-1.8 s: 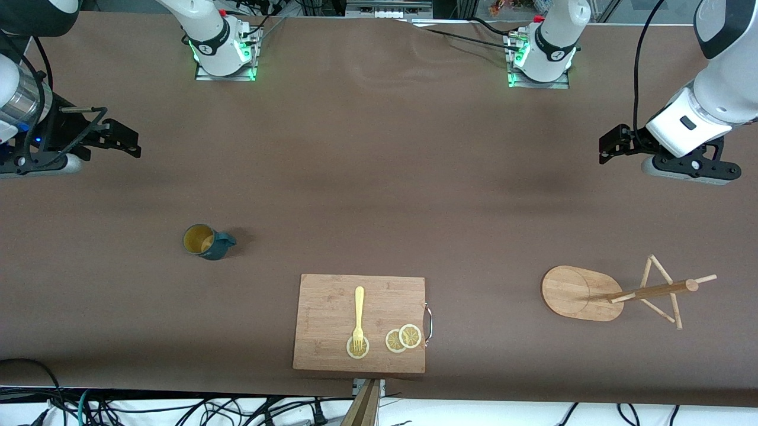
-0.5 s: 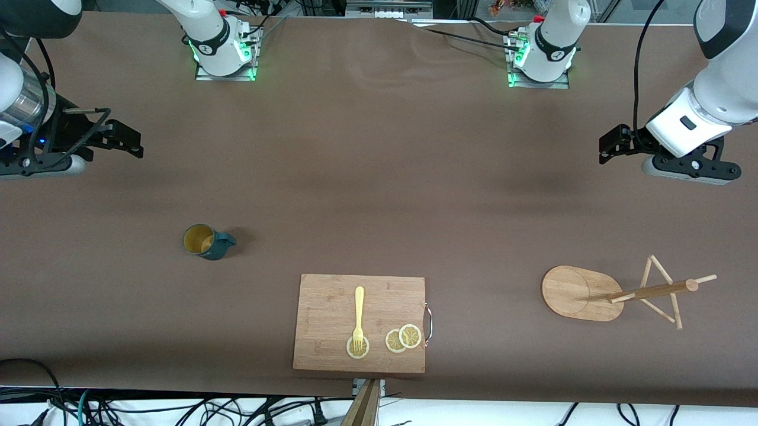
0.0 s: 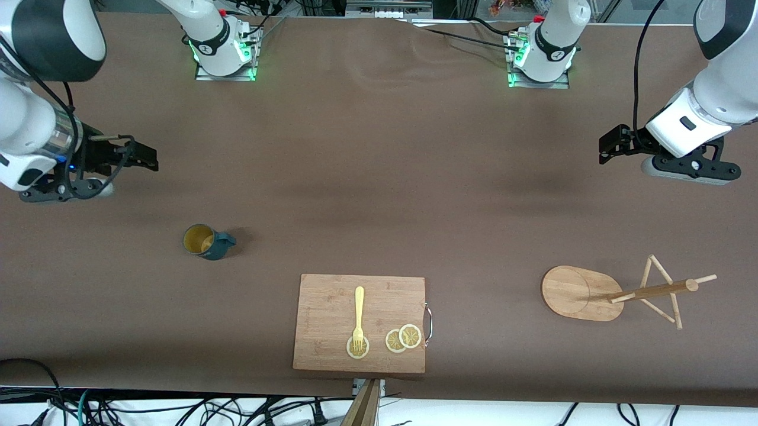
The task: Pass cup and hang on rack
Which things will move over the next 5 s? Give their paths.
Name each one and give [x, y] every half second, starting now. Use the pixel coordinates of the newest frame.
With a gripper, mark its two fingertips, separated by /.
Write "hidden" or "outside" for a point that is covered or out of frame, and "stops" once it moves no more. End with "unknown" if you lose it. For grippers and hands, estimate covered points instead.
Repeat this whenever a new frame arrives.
teal mug with yellow interior: [207, 243] [207, 243] [207, 243] [209, 243] [224, 243] [281, 231] [355, 207] [413, 184] [422, 176] stops
robot's left gripper: [602, 160]/[647, 167] [602, 160]/[647, 167] [602, 160]/[647, 167] [602, 160]/[647, 167] [602, 160]/[647, 166] [602, 160]/[647, 167] [602, 160]/[647, 167] [601, 162]/[645, 168] [599, 161]/[643, 168] [588, 155]/[631, 163] [563, 142]/[602, 159]
robot's right gripper: [112, 172]/[155, 168] [151, 207]/[187, 203] [160, 233]/[193, 228] [174, 243]/[200, 240] [197, 246]/[198, 246] [250, 236]/[251, 236] [355, 203]/[356, 203] [396, 182]/[397, 182] [407, 175]/[409, 175] [401, 180]/[414, 179] [352, 189]/[381, 189]

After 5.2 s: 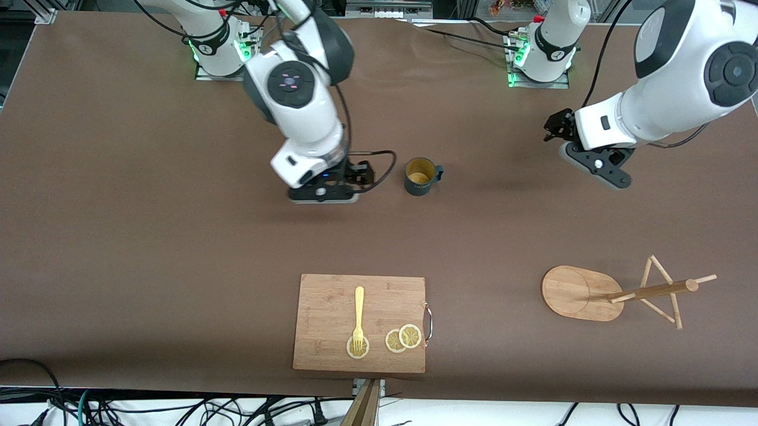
teal mug with yellow interior: [422, 176] [422, 176] [422, 176] [422, 176] [422, 176] [426, 179] [449, 185] [506, 193] [575, 195] [615, 213] [633, 227]
robot's left gripper: [549, 138]/[584, 160] [511, 151]/[527, 183] [466, 156]/[472, 189] [444, 157]/[450, 186] [435, 168]/[439, 183] [432, 175]/[433, 181] [458, 181]/[459, 189] [516, 184]/[517, 192] [587, 181]/[585, 187] [631, 200]/[625, 201] [650, 213]/[644, 213]
robot's right gripper: [325, 190]/[363, 190] [216, 179]/[258, 181] [116, 137]/[160, 133] [101, 124]/[146, 120] [102, 130]/[148, 127] [97, 134]/[144, 130] [101, 132]/[146, 127] [97, 132]/[143, 127] stops

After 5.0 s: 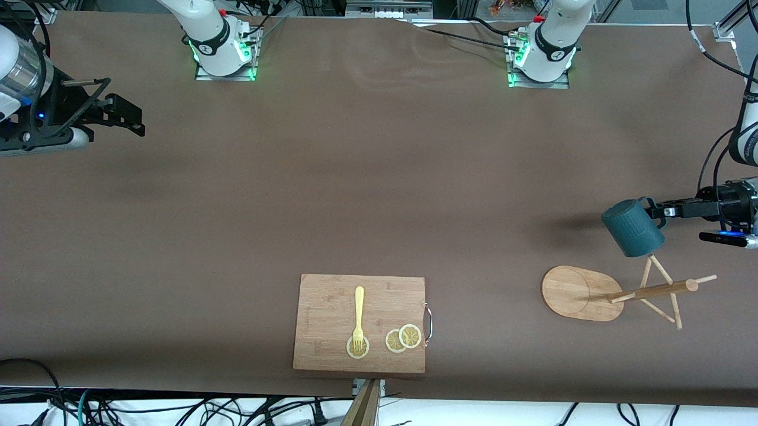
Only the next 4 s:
teal mug with yellow interior: [634, 227] [645, 241] [650, 253] [644, 265] stops
robot's left gripper: [650, 213]/[644, 213] [666, 228]/[660, 227] [668, 239]/[661, 237] [671, 244]/[654, 239] [663, 225]/[663, 220] [646, 206]/[684, 209] [594, 201]/[641, 207] [610, 193]/[660, 201] [622, 171]/[673, 176]

